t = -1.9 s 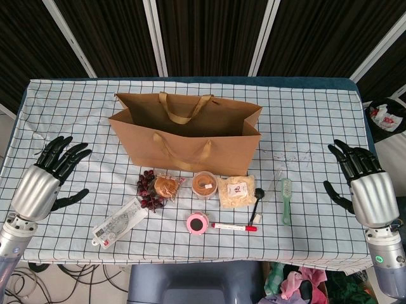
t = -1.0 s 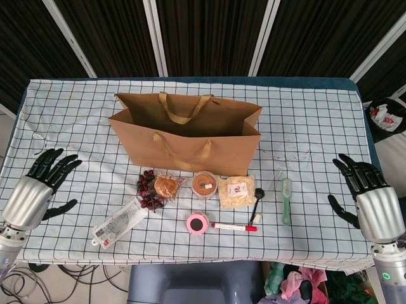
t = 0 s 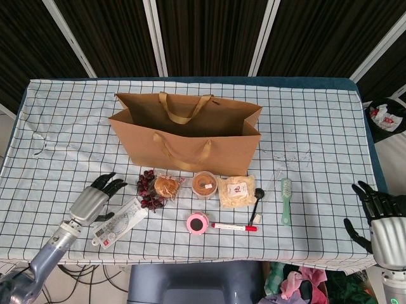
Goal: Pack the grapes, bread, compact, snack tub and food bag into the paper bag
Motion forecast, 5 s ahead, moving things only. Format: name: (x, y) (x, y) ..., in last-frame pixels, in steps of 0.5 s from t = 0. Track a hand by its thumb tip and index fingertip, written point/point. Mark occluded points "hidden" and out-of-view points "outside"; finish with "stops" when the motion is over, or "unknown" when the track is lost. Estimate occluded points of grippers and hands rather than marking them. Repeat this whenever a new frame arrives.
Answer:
bunch of dark red grapes: (150, 191) (150, 191) (150, 191) (150, 192) (144, 194) (135, 194) (127, 197) (120, 181) (133, 142) (157, 129) hidden
left robot hand: (114, 214)/(126, 184) (132, 205)/(143, 178) (142, 200)/(154, 178) (146, 197)/(159, 185) (140, 199)/(151, 188) (129, 199)/(139, 187) (119, 201)/(131, 188) (111, 185)/(124, 169) (124, 148)/(138, 126) (147, 135)/(161, 101) (158, 131)/(172, 89)
right robot hand: (346, 220)/(353, 185) (344, 219)/(351, 185) (346, 218)/(352, 184) (343, 219)/(348, 185) (342, 219)/(346, 185) (339, 220)/(343, 186) (338, 220)/(342, 186) (337, 220)/(339, 186) (335, 219)/(337, 186) (339, 217)/(342, 184) (340, 217)/(343, 184)

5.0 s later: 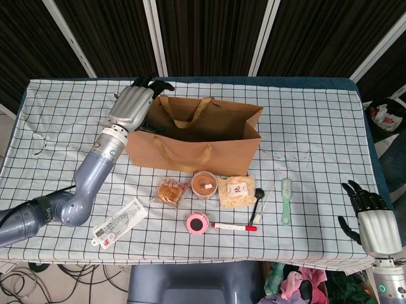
bread bun in clear wrapper: (170, 192) (170, 192) (170, 192) (170, 192) (170, 192) (171, 193) (167, 193) (174, 204) (187, 143) (188, 115) hidden
left robot hand: (159, 131)/(174, 89) (145, 136)/(154, 92) (88, 201)/(92, 164) (135, 212)/(146, 180) (167, 207)/(180, 176) (169, 206)/(183, 180) (163, 203)/(177, 182) (165, 215)/(187, 191) (179, 159)/(197, 127) (181, 132)/(195, 93) (178, 129)/(188, 77)
right robot hand: (339, 217)/(343, 184) (342, 216)/(346, 183) (343, 215)/(347, 182) (346, 215)/(351, 181) (348, 215)/(353, 181) (344, 215)/(350, 182) stops
bystander's hand: outside outside outside (388, 167)/(398, 165) (381, 125)/(391, 130) (377, 147)/(388, 151) (379, 136)/(391, 139) outside outside outside outside

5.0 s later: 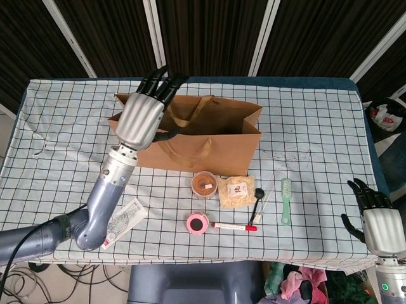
round pink compact: (197, 224) (197, 224) (197, 224) (197, 224) (197, 224) (198, 223) (199, 221) (200, 217) (198, 192) (186, 132) (182, 119)
left robot hand: (178, 129)/(188, 77) (122, 198)/(131, 157) (138, 229)/(156, 196) (164, 233)/(188, 206) (184, 235)/(209, 212) (190, 233)/(214, 215) (192, 230)/(214, 214) (193, 227)/(213, 211) (192, 203)/(210, 184) (184, 149)/(196, 120) (178, 131)/(190, 97)
right robot hand: (343, 215)/(348, 182) (344, 214)/(349, 181) (346, 214)/(352, 181) (348, 214)/(355, 181) (351, 213)/(358, 180) stops

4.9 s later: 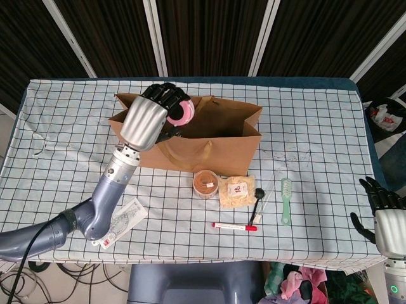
round pink compact: (180, 111) (190, 144) hidden hidden hidden hidden hidden hidden hidden hidden hidden
clear tub of orange snacks: (206, 184) (206, 184) (206, 184) (206, 184) (206, 184) (206, 184) (206, 184) (205, 185) (204, 186) (208, 184) (232, 174)
left robot hand: (178, 130)/(190, 99) (173, 137)/(184, 92) (100, 175)/(103, 133) (52, 204)/(46, 163) (45, 212)/(32, 169) (44, 209)/(30, 167) (45, 209)/(32, 167) stops
right robot hand: (352, 213)/(360, 180) (352, 213)/(361, 180) (327, 217)/(327, 182) (287, 220)/(276, 186) (240, 216)/(222, 184) (223, 202)/(207, 172) (217, 197)/(201, 167) (212, 198)/(197, 169) (209, 200)/(194, 172) (212, 199)/(200, 170) (233, 191)/(228, 155)

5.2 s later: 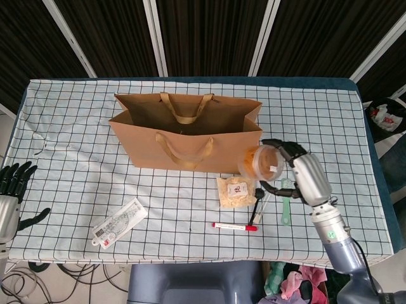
clear tub of orange snacks: (261, 163) (271, 115) (233, 106) (219, 128) hidden hidden hidden hidden hidden hidden hidden
left robot hand: (49, 210)/(36, 167) (49, 209)/(36, 166) (48, 209)/(34, 166) (46, 209)/(31, 166) (44, 208)/(28, 165) (45, 209)/(30, 166) (44, 210)/(28, 166) stops
right robot hand: (261, 182)/(263, 141) (269, 136)/(279, 90) (235, 129)/(235, 82) (225, 133)/(222, 89) (230, 133)/(228, 85) (303, 130)/(318, 82) (305, 192)/(303, 151) (263, 217)/(252, 183) (247, 209)/(232, 178) (243, 206)/(229, 177) (239, 203)/(227, 177)

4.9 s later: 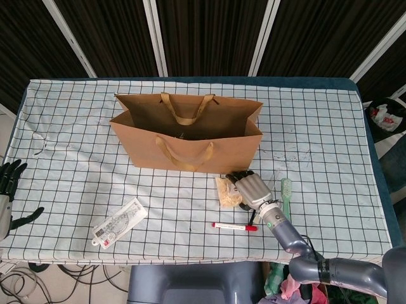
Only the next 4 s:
labelled bag of pale food: (235, 191) (234, 191) (250, 182) (296, 148) (278, 115) (221, 116) (191, 151) hidden hidden
right robot hand: (240, 205)/(226, 176) (237, 199)/(228, 181) (251, 194)/(246, 171) (295, 166)/(300, 134) (278, 133)/(284, 98) (226, 123)/(225, 89) (213, 136)/(214, 86) (238, 118)/(249, 65) (325, 181)/(331, 137)

